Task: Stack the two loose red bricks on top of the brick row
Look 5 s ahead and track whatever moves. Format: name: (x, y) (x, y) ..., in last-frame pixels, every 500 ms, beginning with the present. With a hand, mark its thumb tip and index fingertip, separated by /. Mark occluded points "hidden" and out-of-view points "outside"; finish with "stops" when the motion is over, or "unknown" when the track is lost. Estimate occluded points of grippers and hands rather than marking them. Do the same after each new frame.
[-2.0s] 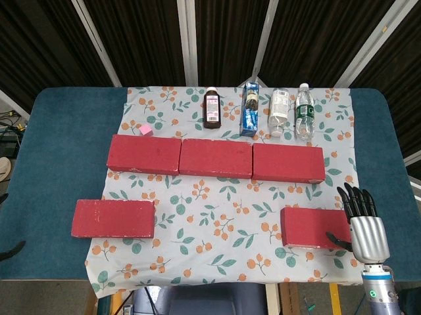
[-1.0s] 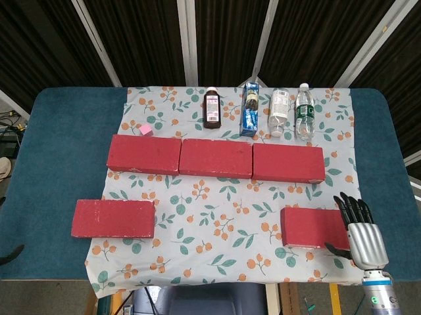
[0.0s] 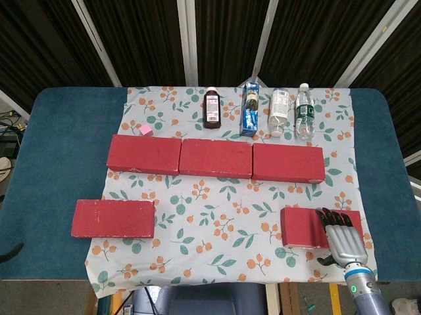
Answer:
red brick: (322, 228) (322, 228) (323, 228) (324, 226) (324, 226) (323, 226) (320, 209) (293, 181) (258, 163) (251, 155) (253, 151)
left robot hand: (23, 243)/(4, 196) (24, 243)/(5, 195) (26, 242)/(7, 195) (28, 242)/(12, 195) (30, 243)/(13, 196) (30, 243)/(14, 196) (29, 242)/(13, 195) (32, 240)/(16, 194) (31, 236)/(14, 189) (30, 233)/(14, 188) (28, 232)/(11, 187)
right robot hand: (318, 259)/(316, 209) (306, 251)/(303, 204) (308, 247)/(306, 202) (315, 247)/(314, 203) (316, 247)/(315, 203) (315, 247)/(314, 204) (313, 231)/(312, 186) (285, 202)/(285, 157) (250, 182)/(249, 140) (244, 173)/(243, 131) (244, 169)/(245, 128)

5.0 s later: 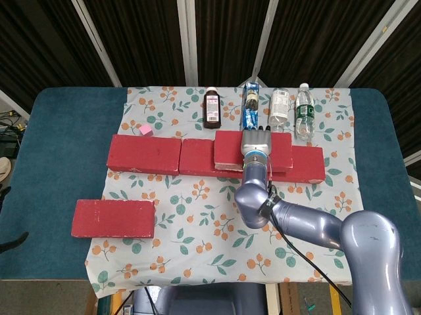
left robot hand: (28, 232)/(11, 187) (28, 233)/(10, 187) (29, 233)/(12, 188) (30, 233)/(12, 188) (30, 233)/(13, 188) (29, 233)/(12, 188) (29, 233)/(12, 188) (28, 233)/(10, 188) (25, 232)/(6, 188) (26, 232)/(1, 188) (28, 235)/(5, 188)
right robot hand: (244, 169)/(245, 128) (244, 171)/(244, 130) (246, 171)/(247, 131) (246, 172)/(246, 132) (245, 172)/(246, 132) (245, 172)/(246, 132) (242, 174)/(243, 133) (240, 172)/(243, 129) (237, 171)/(239, 127) (243, 170)/(243, 121) (269, 189)/(268, 137)

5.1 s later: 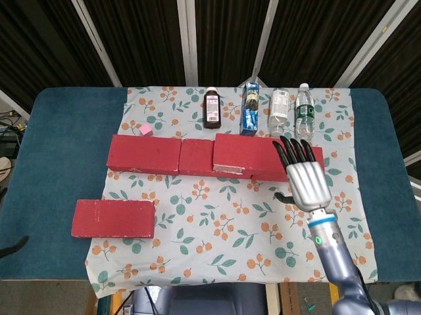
left robot hand: (28, 236)/(7, 188) (31, 236)/(9, 189) (44, 234)/(28, 186) (72, 230)/(74, 179) (96, 231)/(106, 184) (99, 238)/(111, 193) (101, 239)/(112, 194) (102, 238)/(112, 194) (103, 238)/(113, 194) (105, 238)/(116, 195) (107, 238)/(119, 195)
right robot hand: (275, 194)/(274, 141) (317, 235)/(326, 188) (331, 233)/(344, 188) (330, 236)/(342, 190) (329, 236)/(341, 190) (328, 236)/(340, 190) (327, 236)/(338, 190) stops

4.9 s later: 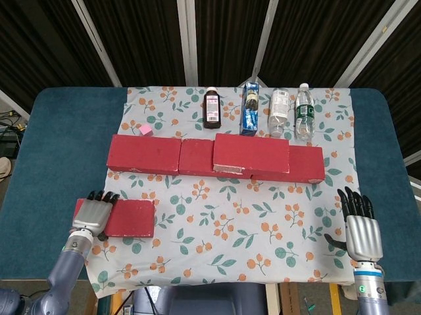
red brick: (114, 218) (113, 215) (116, 203) (131, 172) (146, 141) (156, 138) (163, 142) (165, 146) (169, 149) (172, 149) (174, 148)
left robot hand: (107, 238)/(119, 195) (107, 235)/(118, 192) (110, 223)/(121, 181) (123, 192)/(137, 150) (138, 159)/(150, 119) (149, 153)/(162, 116) (154, 157)/(169, 120) (156, 161)/(171, 125) (160, 163)/(174, 127) (163, 163)/(177, 126) (165, 162)/(180, 126)
right robot hand: (325, 234)/(338, 189) (326, 233)/(340, 189) (328, 233)/(342, 188) (332, 231)/(348, 187) (333, 229)/(350, 186) (335, 228)/(351, 186) (335, 227)/(351, 185) (335, 227)/(352, 185) (336, 227)/(354, 184) (338, 226)/(356, 184) (339, 226)/(358, 184)

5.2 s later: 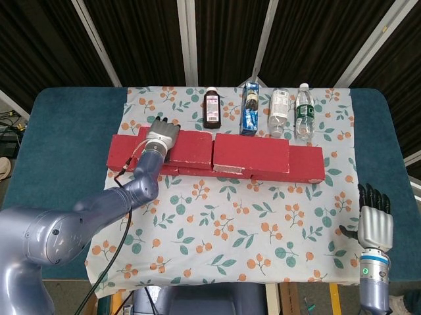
left robot hand: (166, 162)/(180, 126) (169, 163)/(183, 127) (170, 163)/(184, 127) (170, 163)/(184, 127) (170, 163)/(184, 126) (169, 162)/(183, 125) (168, 162)/(182, 123) (165, 161)/(179, 121) (149, 158)/(160, 116) (128, 166)/(138, 126) (126, 172)/(137, 134)

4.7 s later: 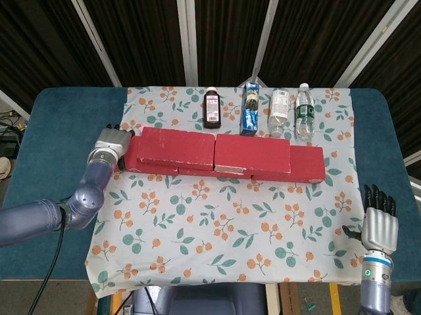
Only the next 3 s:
left robot hand: (122, 170)/(134, 131) (128, 173)/(139, 135) (129, 175)/(141, 137) (127, 175)/(138, 138) (116, 174)/(126, 135) (85, 185)/(91, 141) (54, 217)/(50, 173)
right robot hand: (343, 226)/(365, 184) (343, 226)/(366, 184) (343, 226)/(366, 184) (343, 225)/(367, 184) (341, 226)/(363, 184) (332, 228)/(346, 184) (330, 228)/(340, 184)

